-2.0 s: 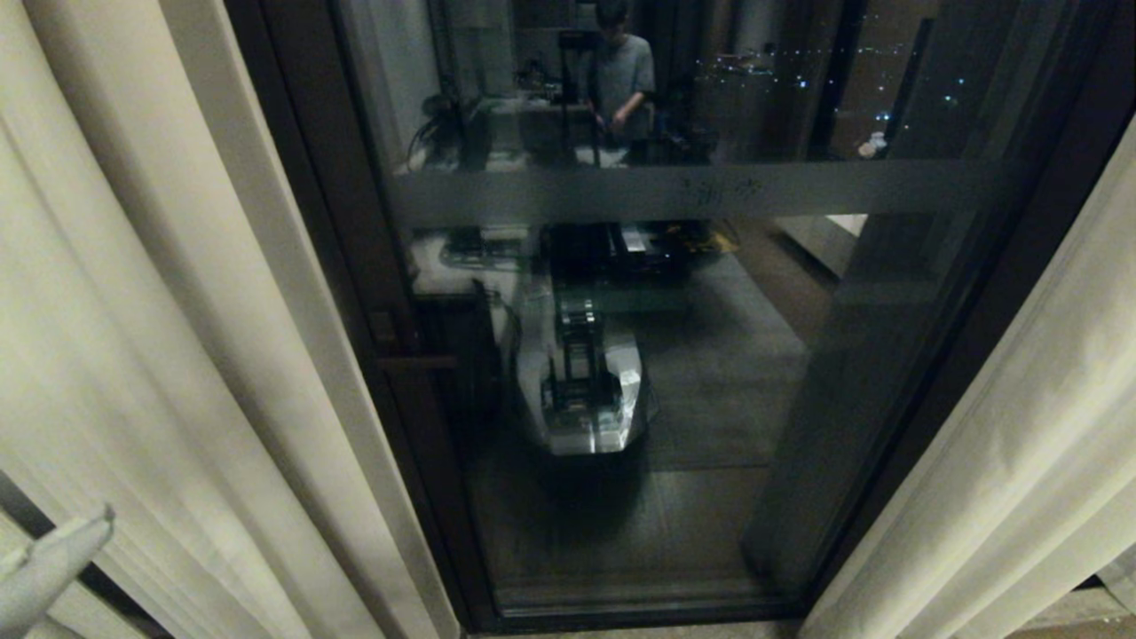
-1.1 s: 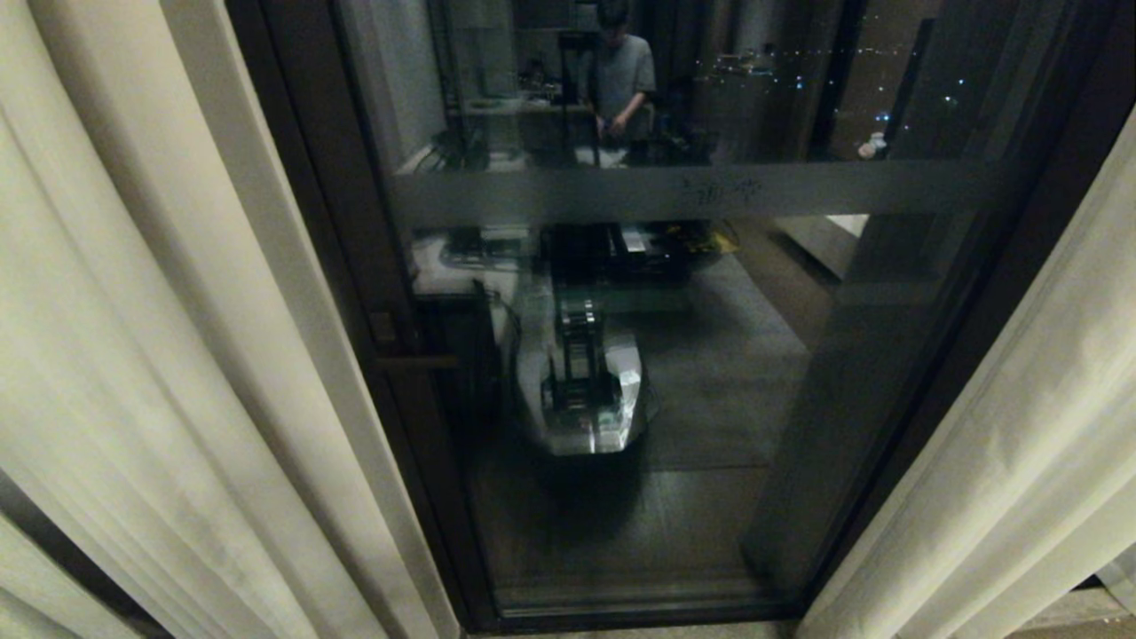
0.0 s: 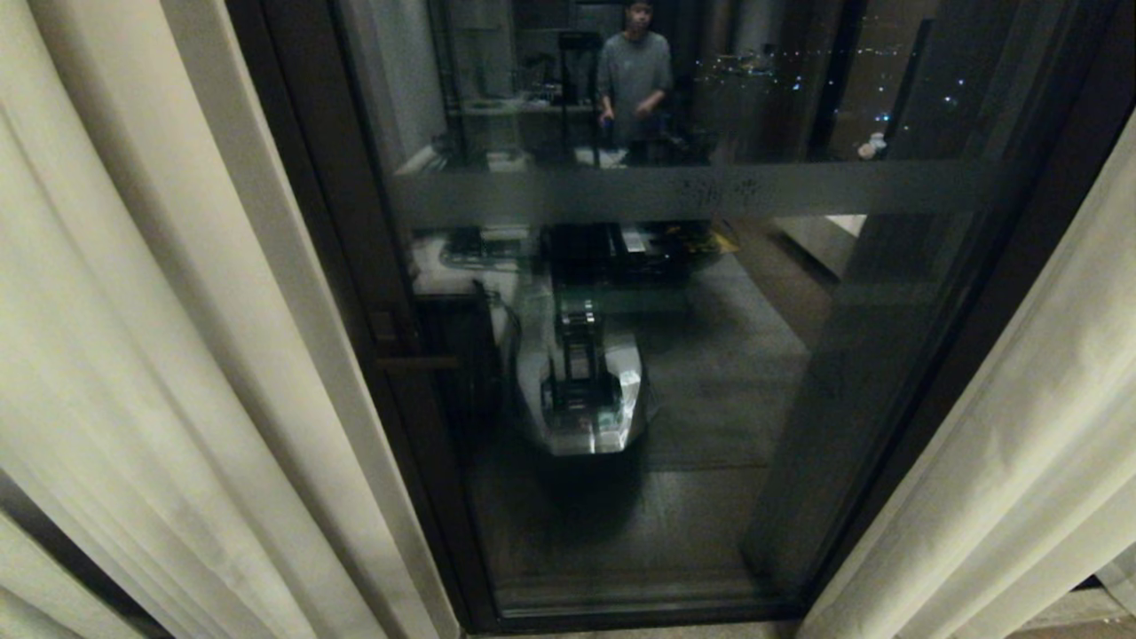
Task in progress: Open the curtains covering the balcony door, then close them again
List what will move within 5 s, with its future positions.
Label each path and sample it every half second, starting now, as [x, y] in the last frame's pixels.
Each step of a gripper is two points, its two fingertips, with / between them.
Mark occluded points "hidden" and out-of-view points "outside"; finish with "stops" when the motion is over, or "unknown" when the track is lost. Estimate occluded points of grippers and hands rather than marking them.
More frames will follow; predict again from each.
white sheer curtain: [1026, 465] [1026, 465] [1005, 403] [987, 355] [977, 343] [966, 332] [960, 325] stops

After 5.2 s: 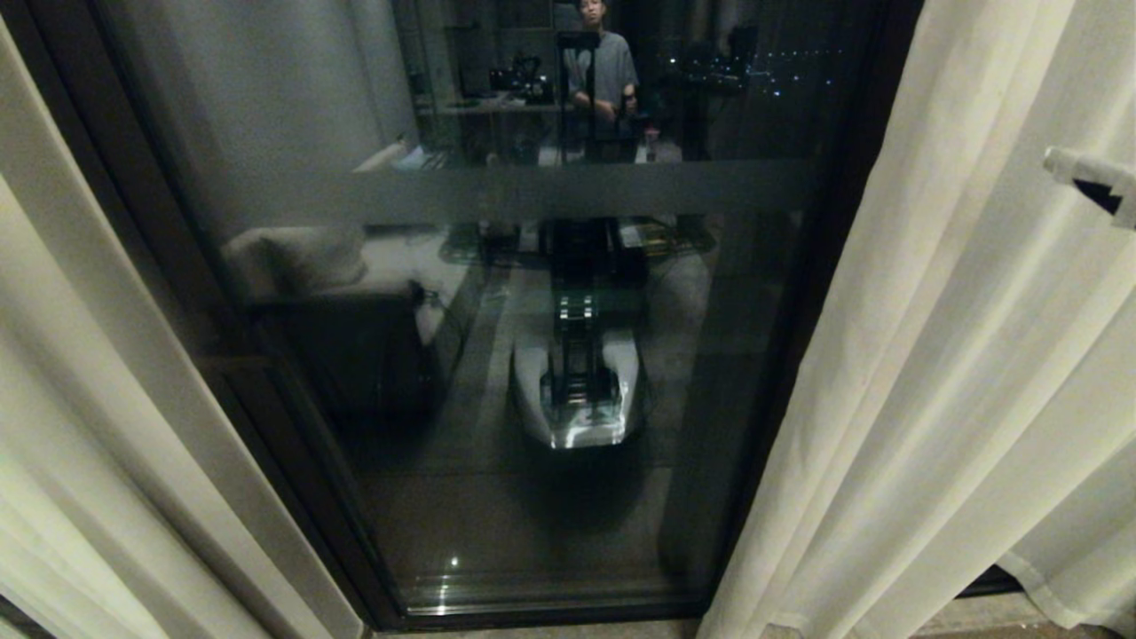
right gripper: [1045, 154]/[1054, 172] [992, 72]/[1001, 88] [923, 52]/[932, 66] [890, 49]/[899, 64] [883, 35]/[891, 51] [882, 19]/[890, 35] [886, 18]/[893, 34] [890, 17]/[895, 33] [900, 16]/[903, 31] [917, 15]/[921, 28] [934, 14]/[938, 26]

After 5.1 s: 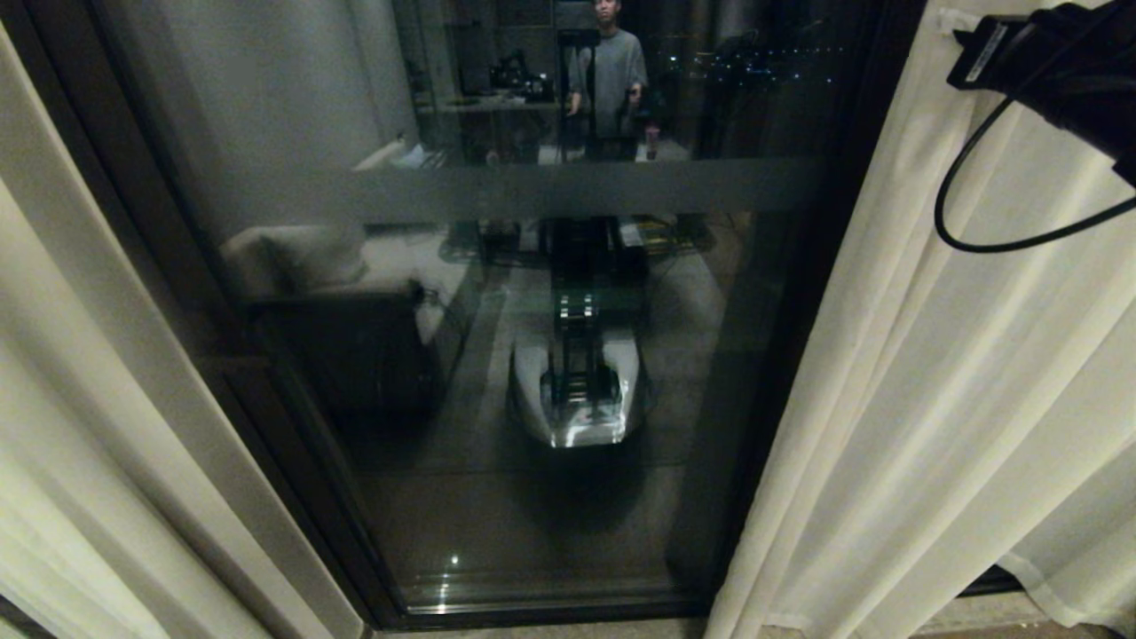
white sheer curtain: [960, 323] [961, 323] [951, 320] [942, 320] [942, 325] [953, 333] [968, 340] [981, 344] [959, 328] [930, 308] [907, 302]
right gripper: [939, 14]/[943, 25] [943, 12]/[947, 23] [954, 17]/[958, 28] [961, 20]/[965, 31] [966, 19]/[969, 29] [987, 19]/[991, 30] [1012, 21]/[1015, 32] [1031, 22]/[1035, 33] stops

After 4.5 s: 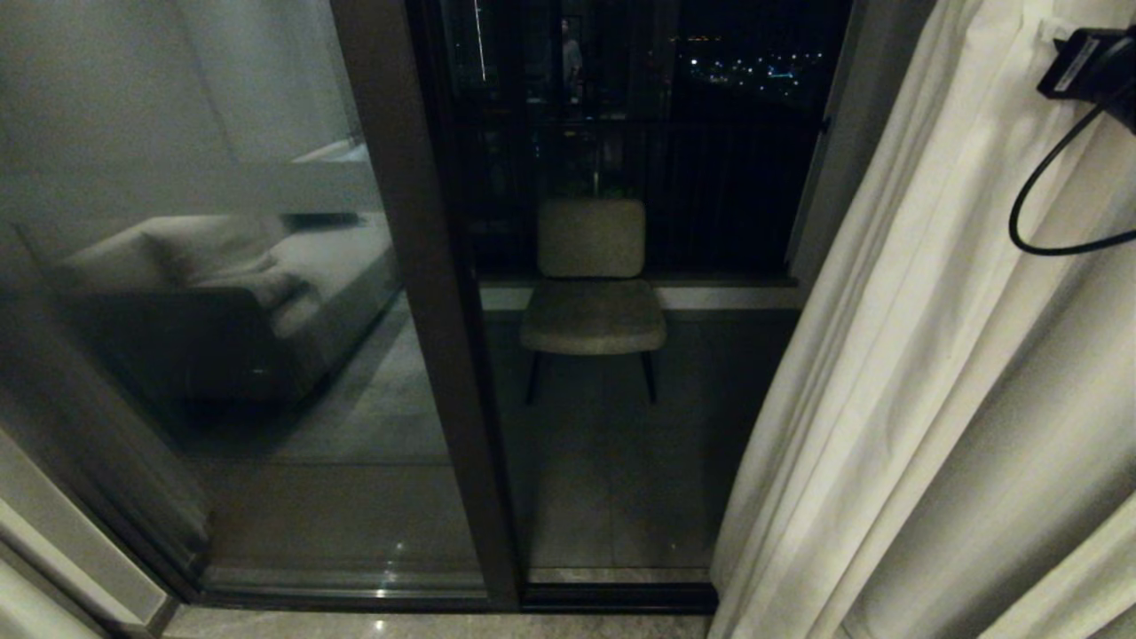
white sheer curtain: [932, 309] [909, 303] [884, 295] [869, 296] [866, 301] [878, 308] [890, 315] [927, 336] [962, 346] [967, 338] [959, 325]
right gripper: [1038, 23]/[1042, 34] [1037, 23]/[1041, 34] [1045, 27]/[1049, 37] [1038, 25]/[1042, 36] [1050, 22]/[1053, 33] [1077, 24]/[1081, 35] [1105, 26]/[1109, 36] outside outside outside outside

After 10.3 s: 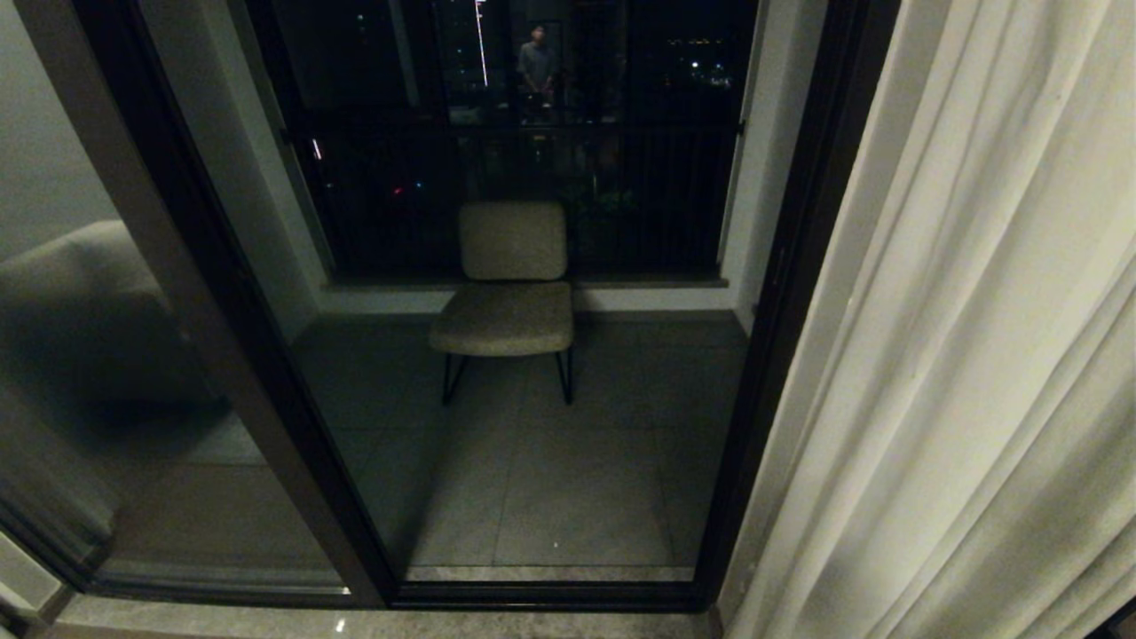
right gripper: outside outside outside outside [1040, 37]/[1047, 59] [992, 23]/[995, 41] [952, 28]/[950, 45] [965, 31]/[966, 46] [979, 35]/[982, 47] [991, 37]/[995, 48] [998, 36]/[1002, 47]

